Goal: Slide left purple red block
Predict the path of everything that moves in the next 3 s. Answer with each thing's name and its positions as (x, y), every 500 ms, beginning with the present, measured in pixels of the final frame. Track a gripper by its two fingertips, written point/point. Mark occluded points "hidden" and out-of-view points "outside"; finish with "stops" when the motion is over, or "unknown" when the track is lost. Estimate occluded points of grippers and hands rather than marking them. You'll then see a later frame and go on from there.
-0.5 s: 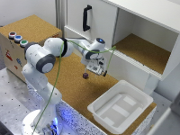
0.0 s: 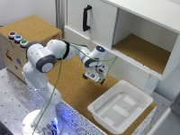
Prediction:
dark purple block: (85, 76) (84, 75) (83, 75) (81, 75) (76, 72) (72, 70) (70, 69)
gripper: (98, 78)/(90, 74) (95, 77)/(93, 76) (91, 74)/(91, 74) (86, 73)/(86, 73) (81, 71)/(81, 71) (75, 68)/(75, 68) (74, 65)/(74, 65)

